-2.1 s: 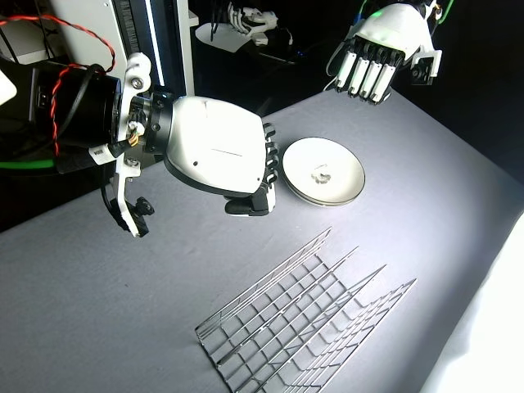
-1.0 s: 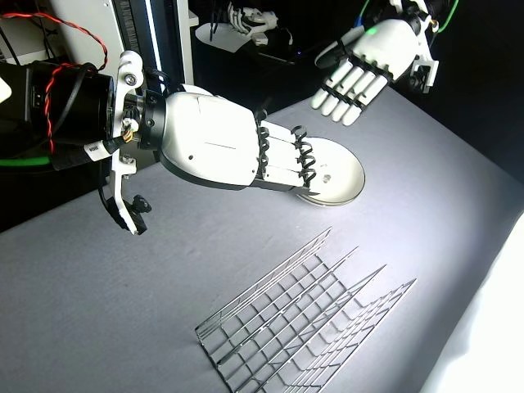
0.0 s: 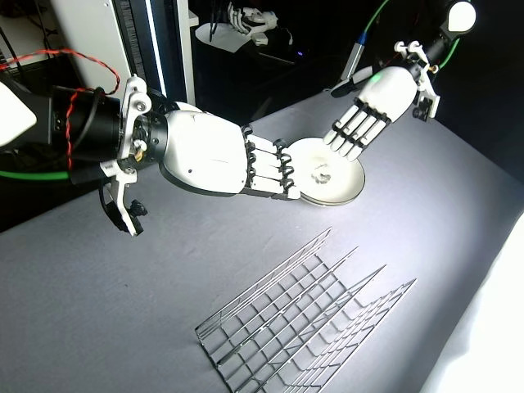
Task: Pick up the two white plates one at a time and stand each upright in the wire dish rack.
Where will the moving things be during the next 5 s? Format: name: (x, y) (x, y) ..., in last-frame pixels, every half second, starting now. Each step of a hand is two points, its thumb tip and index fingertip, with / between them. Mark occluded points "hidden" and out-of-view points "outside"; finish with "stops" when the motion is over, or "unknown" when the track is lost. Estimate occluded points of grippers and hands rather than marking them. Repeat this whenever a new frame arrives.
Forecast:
white plate: (323, 170) (323, 170) (323, 170) (321, 172) (318, 174) stops
left robot hand: (229, 129)/(292, 154) (241, 141)/(299, 157) (253, 153)/(307, 160) (254, 171)/(311, 162) (248, 192)/(313, 163) (242, 214)/(315, 164) (247, 217)/(316, 169) (261, 217)/(319, 172) (272, 214)/(320, 172) (280, 208)/(322, 172) (286, 199)/(321, 170)
right robot hand: (333, 94)/(327, 142) (335, 100)/(326, 147) (336, 106)/(326, 153) (331, 112)/(322, 157) (322, 118)/(316, 160) (314, 124)/(310, 163) stops

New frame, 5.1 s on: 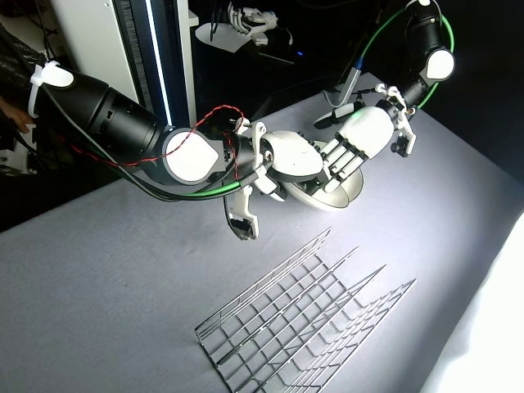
white plate: (314, 176) (313, 174) (312, 174) (325, 172) (339, 170) (352, 169) (347, 203) (346, 242) (332, 273) (314, 300) (293, 327)
left robot hand: (287, 197)/(321, 170) (287, 192)/(318, 167) (292, 188)/(322, 165) (306, 175)/(338, 157) (320, 162)/(355, 150) (335, 149)/(372, 142) (331, 180)/(379, 168) (327, 217)/(380, 202) (316, 247)/(361, 243) (298, 267)/(336, 280) (274, 291)/(310, 313)
right robot hand: (316, 125)/(314, 164) (318, 126)/(320, 163) (337, 114)/(341, 162) (353, 104)/(367, 152) (369, 94)/(394, 142) (385, 84)/(420, 132) (384, 83)/(417, 132) (384, 83)/(415, 133) (383, 85)/(414, 135) (385, 88)/(414, 137) (382, 90)/(408, 139)

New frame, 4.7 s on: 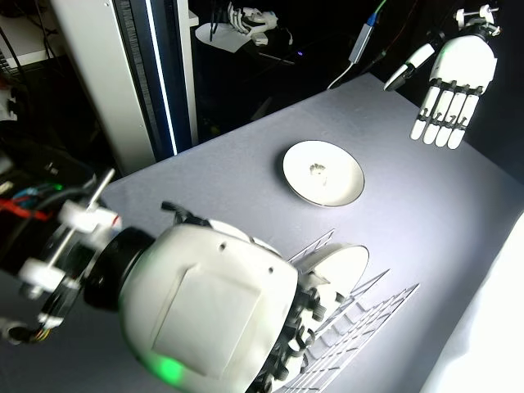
white plate: (307, 310) (283, 338) (278, 323) (283, 312) stops
white plate: (323, 174) (323, 174) (323, 174) (323, 174) (323, 174) (323, 174) (335, 166) stops
wire dish rack: (302, 326) (301, 332) (291, 314) (289, 306) stops
left robot hand: (289, 273)/(326, 293) (264, 304)/(299, 326) (260, 283)/(306, 306) (266, 255)/(347, 278) (282, 206)/(408, 196) (277, 180)/(364, 136) (281, 168)/(348, 128) (277, 168)/(337, 137) (276, 179)/(332, 151) (293, 183)/(342, 155) (303, 179)/(346, 154)
right robot hand: (386, 89)/(414, 138) (379, 91)/(404, 140) (370, 94)/(390, 143) (346, 95)/(353, 144) (334, 102)/(340, 150) (331, 105)/(336, 154) (327, 109)/(336, 158) stops

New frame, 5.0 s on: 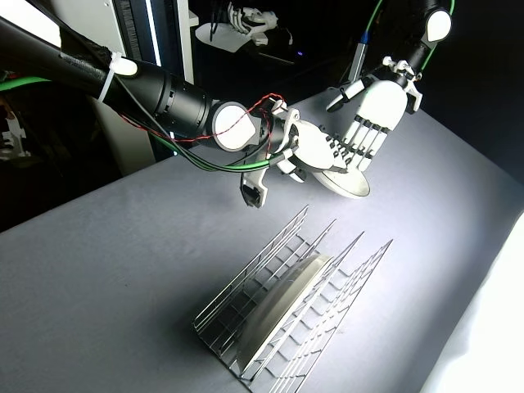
white plate: (335, 166) (335, 166) (335, 165) (330, 162) (324, 159) (324, 147) (324, 136) (336, 139) (329, 165) (313, 195) (296, 225)
left robot hand: (303, 179)/(346, 154) (301, 186)/(344, 156) (314, 182)/(343, 157) (309, 171)/(339, 151) (304, 160)/(336, 146) (309, 136)/(339, 125) (314, 112)/(342, 105) (320, 114)/(357, 108) (313, 138)/(354, 130) (298, 167)/(334, 168) (283, 197)/(314, 206)
right robot hand: (327, 110)/(336, 158) (327, 110)/(336, 158) (329, 111)/(338, 159) (340, 109)/(355, 158) (350, 107)/(371, 158) (359, 106)/(383, 156) (368, 104)/(395, 155) stops

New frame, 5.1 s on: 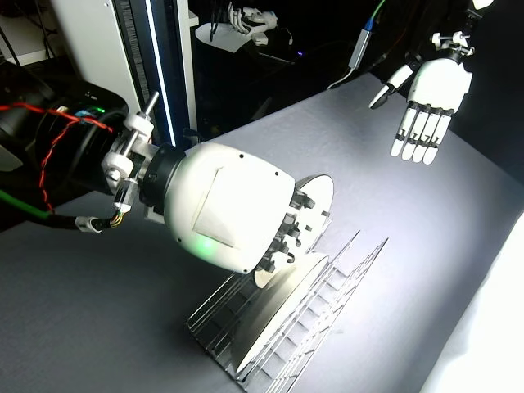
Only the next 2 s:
white plate: (279, 312) (278, 324) (277, 333) (274, 330) (272, 326)
white plate: (293, 231) (284, 246) (277, 258) stops
left robot hand: (280, 203)/(310, 214) (265, 211)/(316, 218) (254, 209)/(320, 212) (257, 170)/(317, 165) (260, 131)/(315, 118)
right robot hand: (371, 107)/(395, 155) (368, 107)/(391, 155) (364, 105)/(385, 153) (357, 95)/(372, 142) (349, 85)/(358, 132)

